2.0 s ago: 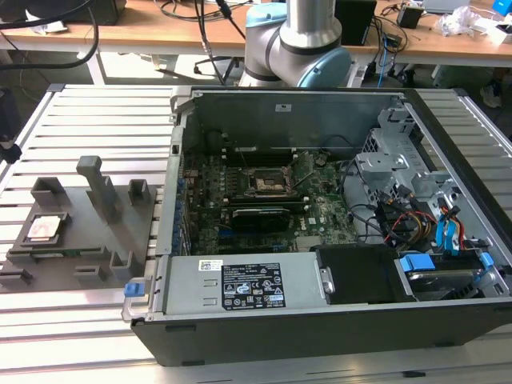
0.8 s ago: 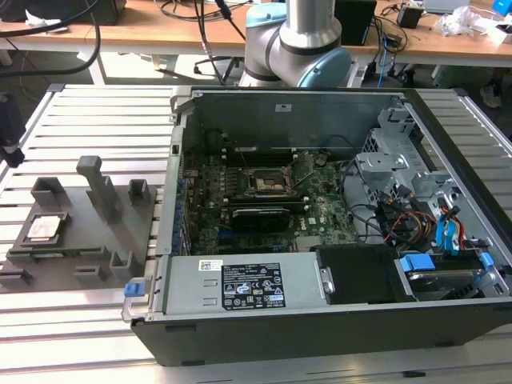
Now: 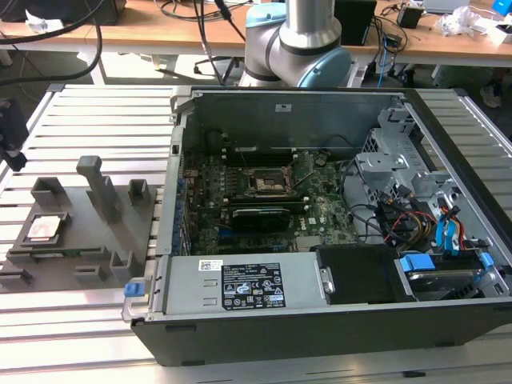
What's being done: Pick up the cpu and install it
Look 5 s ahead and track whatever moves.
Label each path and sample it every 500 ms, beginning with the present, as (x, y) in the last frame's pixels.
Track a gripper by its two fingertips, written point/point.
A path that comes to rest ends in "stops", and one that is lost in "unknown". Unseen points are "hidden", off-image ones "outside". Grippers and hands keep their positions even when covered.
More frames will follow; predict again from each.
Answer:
gripper: (25, 169)/outside (29, 175)/outside (29, 176)/outside (30, 177)/outside (31, 178)/outside (32, 180)/outside (33, 181)/outside (34, 182)/outside (34, 183)/outside stops

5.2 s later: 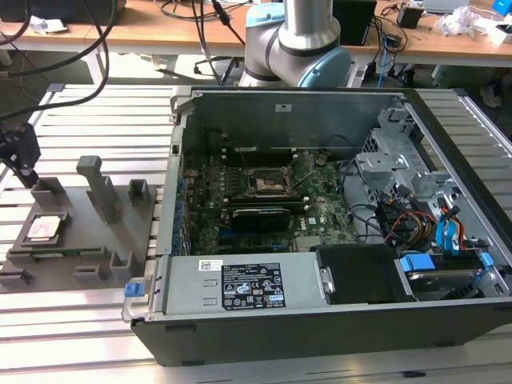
gripper: (37, 187)/(2, 186) (38, 189)/(4, 189) (40, 191)/(5, 190) (41, 193)/(7, 192) (43, 196)/(10, 196) (42, 201)/(8, 201) stops

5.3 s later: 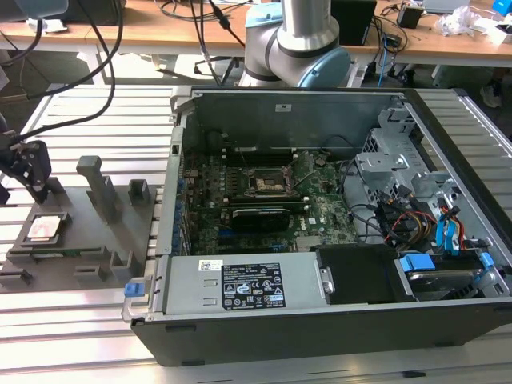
gripper: (46, 201)/(12, 203) (47, 202)/(13, 204) (48, 203)/(14, 205) (48, 205)/(15, 206) (49, 205)/(15, 207) (50, 206)/(16, 208) (51, 207)/(17, 209) (51, 208)/(18, 210) (52, 209)/(19, 211) stops

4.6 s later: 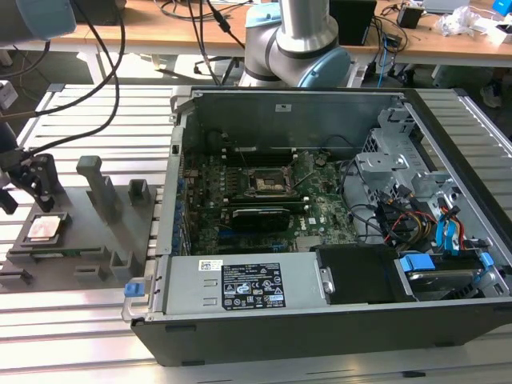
gripper: (53, 211)/(20, 212) (54, 212)/(21, 214) (54, 214)/(22, 216) (56, 216)/(24, 218) (58, 219)/(25, 221) (59, 222)/(27, 225) (61, 223)/(29, 226) (62, 224)/(30, 227) (63, 226)/(32, 229) (64, 228)/(33, 231) (65, 229)/(34, 233)

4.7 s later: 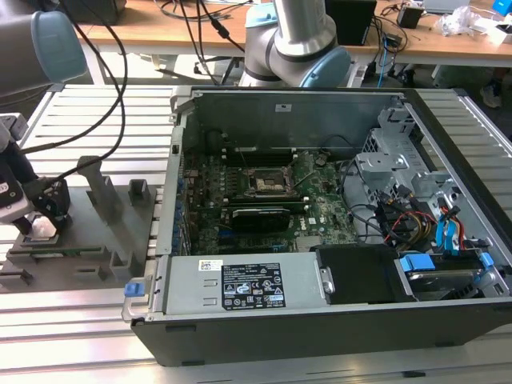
square silver CPU: (44, 228) (44, 228) (44, 228) (44, 228) (44, 228) (44, 228) (44, 228) (43, 227) (42, 224) (38, 219) (33, 214)
gripper: (64, 229)/(33, 232) (65, 229)/(34, 233) (65, 230)/(34, 233) (65, 230)/(34, 233) (64, 230)/(35, 233) (63, 230)/(36, 233) (64, 230)/(36, 233) (63, 230)/(36, 233) (61, 227)/(33, 230) (59, 224)/(30, 227) (55, 219)/(26, 222)

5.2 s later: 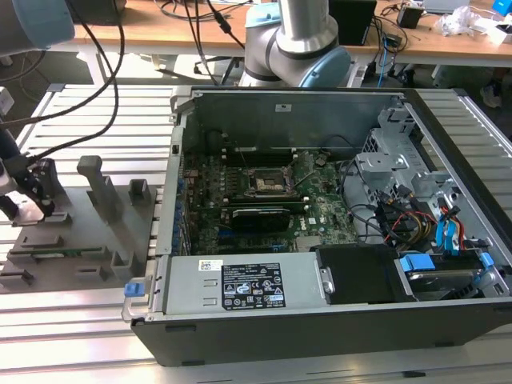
square silver CPU: (30, 211) (27, 207) (24, 203) (20, 198) (15, 191) (10, 184) (5, 177) (2, 170) (1, 166) hidden hidden
gripper: (54, 217)/(25, 220) (51, 212)/(21, 215) (48, 208)/(18, 211) (45, 203)/(14, 206) (41, 198)/(10, 201) (37, 192)/(4, 195) (31, 184)/outside (26, 176)/outside (21, 169)/outside (14, 159)/outside (8, 150)/outside

